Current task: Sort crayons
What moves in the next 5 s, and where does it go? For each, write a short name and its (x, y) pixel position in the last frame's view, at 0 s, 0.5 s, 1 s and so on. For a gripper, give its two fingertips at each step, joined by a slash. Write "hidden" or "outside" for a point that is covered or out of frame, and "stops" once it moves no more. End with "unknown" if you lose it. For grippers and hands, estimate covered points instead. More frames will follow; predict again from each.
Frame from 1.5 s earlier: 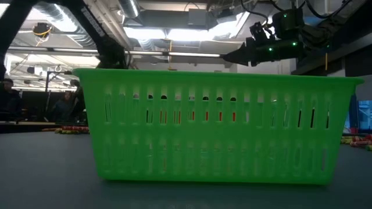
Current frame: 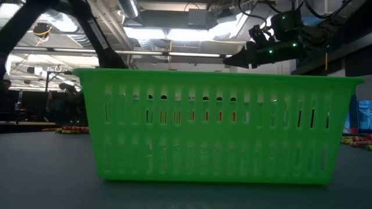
robot's left gripper: (58, 122)/(58, 122) (65, 125)/(65, 125) (67, 128)/(67, 128) (84, 118)/(84, 118) (77, 116)/(77, 116) (37, 116)/(37, 116) (31, 131)/(31, 131) (45, 128)/(45, 128) (71, 121)/(71, 121) (82, 105)/(82, 105) (97, 108)/(97, 108)

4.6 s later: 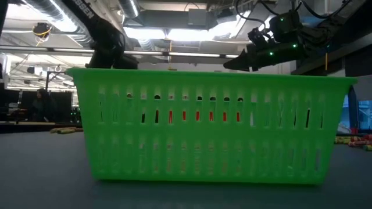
robot's left gripper: (82, 106)/(82, 106) (99, 109)/(99, 109) (91, 109)/(95, 112) (80, 122)/(84, 126) (73, 120)/(75, 123) (76, 124)/(76, 125) (67, 123)/(67, 123) (68, 122)/(68, 122) (67, 127)/(67, 127) (82, 117)/(82, 117) (77, 116)/(79, 118)

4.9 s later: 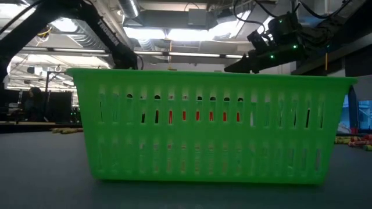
robot's left gripper: (82, 113)/(83, 115) (75, 124)/(77, 126) (79, 125)/(82, 127) (77, 127)/(79, 128) (75, 130)/(77, 131) (77, 131)/(77, 131) (83, 120)/(84, 120) (138, 101)/(138, 101) (181, 85)/(181, 85) (190, 104)/(190, 104) (182, 97)/(184, 97)
robot's right gripper: (224, 66)/(226, 66) (224, 66)/(226, 66) (224, 66)/(226, 66) (224, 66)/(226, 66) (224, 66)/(226, 66) (224, 66)/(226, 66) (224, 66)/(226, 66) (223, 59)/(225, 60) (222, 51)/(223, 53) stops

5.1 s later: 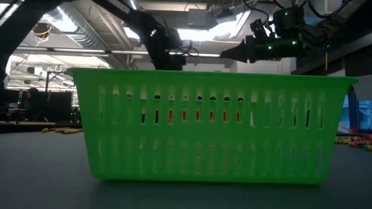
robot's left gripper: (174, 94)/(176, 94) (120, 90)/(122, 92) (93, 109)/(94, 112) (75, 117)/(75, 118) (73, 124)/(73, 124) (72, 125)/(72, 125) (72, 127)/(72, 127) (67, 126)/(67, 126) (70, 128)/(70, 128) (77, 114)/(77, 114) (58, 104)/(58, 106)

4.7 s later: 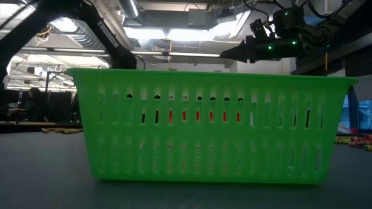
robot's left gripper: (68, 109)/(68, 110) (57, 105)/(57, 108) (48, 116)/(49, 119) (49, 121)/(52, 125) (44, 122)/(47, 125) (42, 126)/(45, 130) (51, 120)/(54, 123) (49, 122)/(53, 125) (51, 127)/(55, 129) (53, 128)/(56, 131) (56, 122)/(60, 124)

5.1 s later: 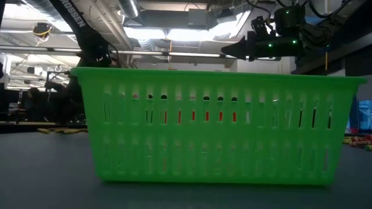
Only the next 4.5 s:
robot's left gripper: (58, 121)/(61, 124) (94, 110)/(97, 111) (76, 106)/(77, 107) (66, 117)/(68, 118) (65, 125)/(66, 126) (64, 123)/(64, 123) (75, 112)/(77, 113) (63, 117)/(65, 118) (60, 122)/(63, 124) (62, 124)/(65, 126)

